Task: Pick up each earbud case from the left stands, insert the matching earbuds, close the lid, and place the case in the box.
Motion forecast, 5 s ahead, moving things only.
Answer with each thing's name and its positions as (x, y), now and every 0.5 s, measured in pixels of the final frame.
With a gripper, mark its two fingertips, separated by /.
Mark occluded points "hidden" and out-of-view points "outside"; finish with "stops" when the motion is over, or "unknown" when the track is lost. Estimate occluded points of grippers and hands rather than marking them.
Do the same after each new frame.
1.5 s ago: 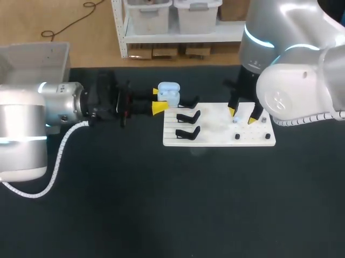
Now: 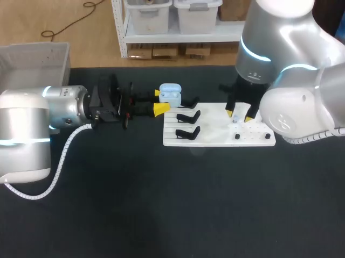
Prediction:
light blue earbud: (236, 118) (236, 118) (236, 118) (236, 118) (236, 118) (237, 106) (237, 91) (223, 75) (197, 78) (192, 78) (183, 81)
robot's right gripper: (233, 116)/(246, 120) (234, 119)/(244, 122) (234, 119)/(243, 122) (233, 119)/(241, 122) (235, 119)/(240, 121) (238, 113)/(244, 115) (236, 90)/(243, 93) (221, 72)/(228, 73) (190, 81)/(197, 81) (189, 80)/(196, 80) (173, 84)/(180, 82)

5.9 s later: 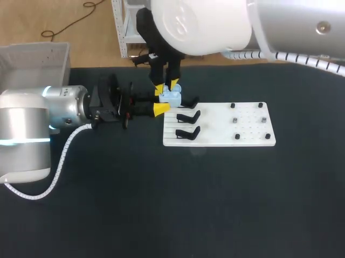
robot's right gripper: (162, 91)/(168, 89) (164, 92)/(170, 89) (163, 90)/(170, 88) (164, 90)/(170, 88) (164, 91)/(170, 89) (163, 92)/(169, 90) (155, 91)/(173, 85) (167, 68)/(203, 67) (174, 79)/(209, 79) (174, 86)/(209, 86) (176, 88)/(211, 88)

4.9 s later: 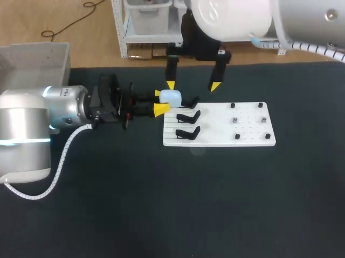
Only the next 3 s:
light blue earbud case: (170, 99) (170, 98) (170, 98) (169, 92) (136, 83) (82, 73) (27, 62)
robot's left gripper: (170, 98)/(169, 105) (169, 98)/(169, 104) (169, 98)/(169, 104) (169, 97)/(169, 103) (155, 76)/(155, 83) (92, 59)/(95, 65) (17, 58)/(22, 62)
robot's right gripper: (174, 90)/(210, 90) (183, 75)/(219, 74) (208, 86)/(245, 84) (215, 91)/(251, 89) stops

